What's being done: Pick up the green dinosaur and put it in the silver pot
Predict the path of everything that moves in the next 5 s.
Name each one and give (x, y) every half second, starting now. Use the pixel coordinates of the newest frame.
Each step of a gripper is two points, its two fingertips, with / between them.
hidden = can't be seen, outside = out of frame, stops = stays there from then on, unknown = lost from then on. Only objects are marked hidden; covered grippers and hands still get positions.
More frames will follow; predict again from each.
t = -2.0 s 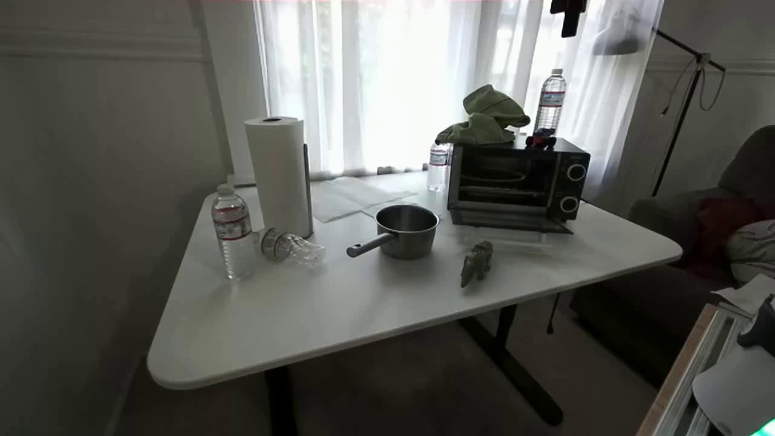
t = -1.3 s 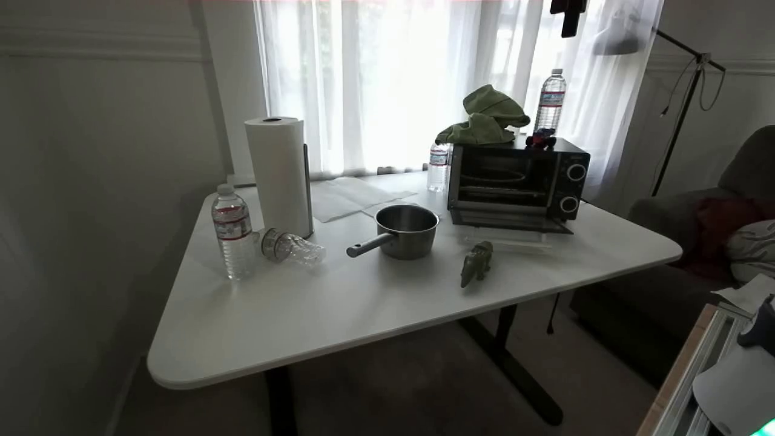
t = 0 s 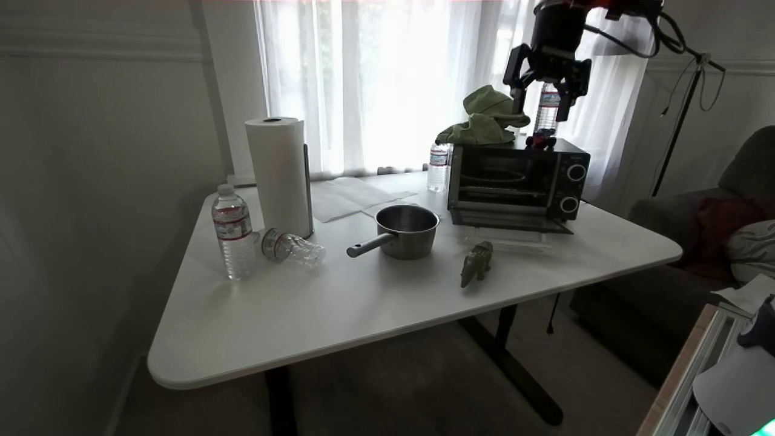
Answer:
green toy dinosaur: (477, 263) (477, 263) (477, 263) (477, 263) (477, 263) (477, 263) (477, 263) (477, 263) (478, 263) (477, 260) (473, 248)
gripper: (560, 122)/(519, 116) (547, 185)/(500, 180) (539, 205)/(493, 200) (539, 205)/(493, 200) (538, 223)/(493, 217) (531, 242)/(487, 235) (521, 250)/(480, 241) (510, 255)/(470, 245) (499, 263)/(466, 254) (489, 266)/(469, 260) (491, 253)/(469, 249)

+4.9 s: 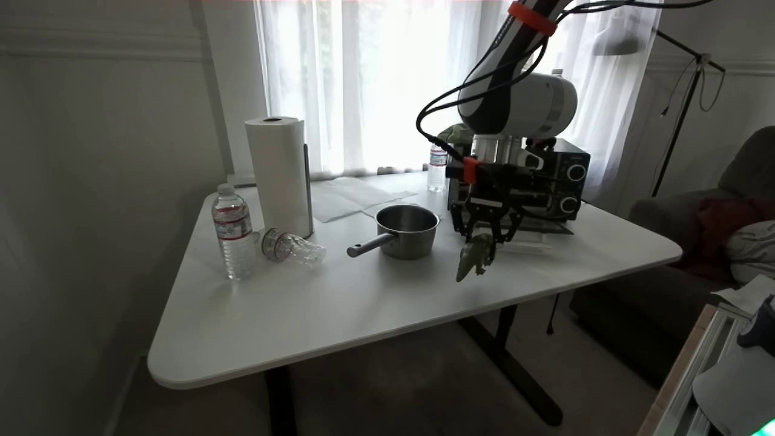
green toy dinosaur: (475, 256) (459, 199) (436, 184) (433, 185) (436, 189) (431, 199) (422, 206) (414, 210) (410, 217) (409, 222) (414, 223)
gripper: (491, 258)/(469, 253) (477, 203)/(457, 197) (456, 190)/(439, 182) (454, 192)/(437, 184) (451, 191)/(436, 183) (452, 201)/(436, 194) (442, 203)/(427, 195) (435, 204)/(421, 196) (430, 210)/(416, 202) (428, 217)/(415, 209) (432, 219)/(411, 208)

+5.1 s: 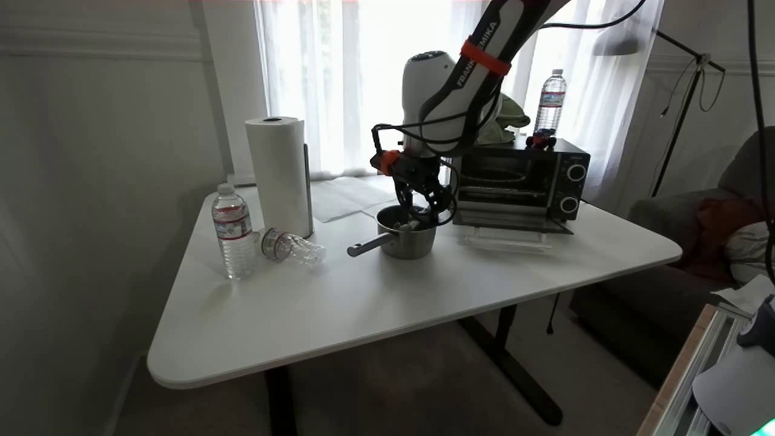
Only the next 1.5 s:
gripper: (432, 219)/(410, 207) (427, 211)/(400, 196) (424, 183)/(394, 169) (470, 154)/(430, 150)

